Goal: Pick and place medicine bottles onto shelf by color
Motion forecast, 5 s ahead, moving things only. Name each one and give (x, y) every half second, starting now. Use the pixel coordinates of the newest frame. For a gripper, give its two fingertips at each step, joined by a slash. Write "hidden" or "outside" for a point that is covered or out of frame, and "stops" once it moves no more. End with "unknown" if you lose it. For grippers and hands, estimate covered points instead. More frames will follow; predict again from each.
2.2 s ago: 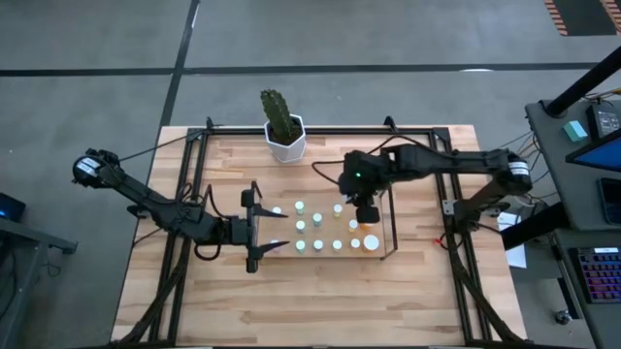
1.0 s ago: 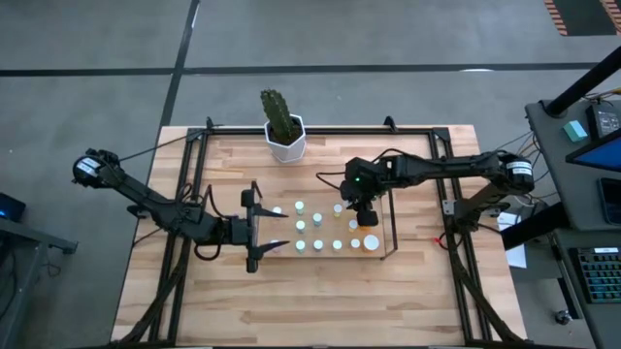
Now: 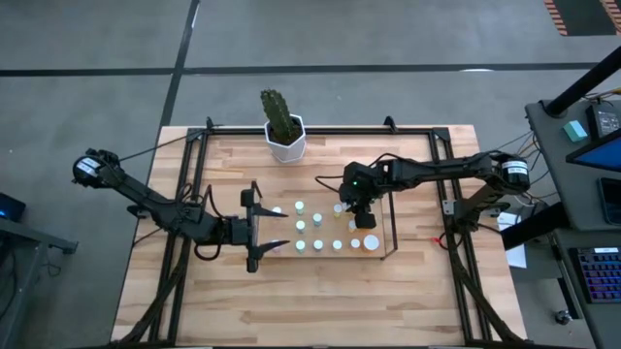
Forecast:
robot's left gripper: (288, 216)/(290, 239) (288, 216)/(290, 239) (288, 216)/(290, 239) (288, 216)/(290, 239) (289, 218)/(290, 241) (289, 219)/(290, 241) (301, 224)/(302, 245) (330, 238)/(331, 259) (356, 245)/(356, 265) (359, 239)/(360, 257) (358, 237)/(359, 255)
robot's right gripper: (346, 208)/(345, 202) (347, 210)/(346, 201) (346, 209)/(345, 198) (347, 211)/(346, 204) (352, 243)/(352, 241) (345, 259)/(344, 259) (356, 244)/(356, 243) (366, 245)/(366, 244) (384, 244)/(384, 243) stops

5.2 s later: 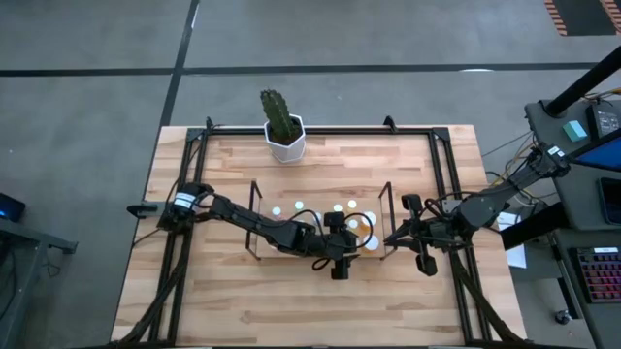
robot's left gripper: (357, 237)/(358, 253) (356, 239)/(357, 250) (356, 239)/(357, 249) (355, 237)/(356, 247) (353, 236)/(355, 246) (351, 235)/(351, 245) (326, 253)/(323, 264) (287, 242)/(285, 254) (261, 224)/(259, 236) (244, 209)/(243, 221) (239, 207)/(238, 219)
robot's right gripper: (384, 244)/(384, 243) (384, 244)/(384, 243) (384, 244)/(384, 243) (384, 244)/(384, 243) (384, 244)/(384, 243) (382, 245)/(382, 244) (366, 248)/(365, 247) (369, 244)/(369, 243) (364, 229)/(363, 229) (374, 223)/(374, 222) (389, 214)/(389, 214)

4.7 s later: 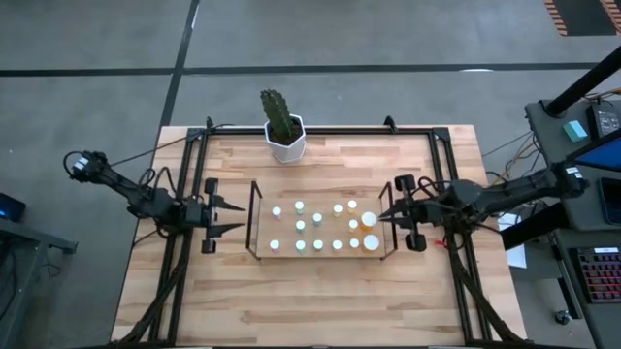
robot's left gripper: (244, 210)/(244, 222) (234, 203)/(234, 214) (230, 200)/(230, 211) (233, 204)/(233, 214) (235, 205)/(234, 216) stops
robot's right gripper: (379, 219)/(379, 218) (394, 214)/(394, 213) (399, 214)/(399, 213) (404, 214)/(404, 213) (408, 214)/(408, 213) (405, 216)/(405, 215) (392, 214)/(392, 214) (391, 199)/(391, 198) (388, 203)/(388, 202) stops

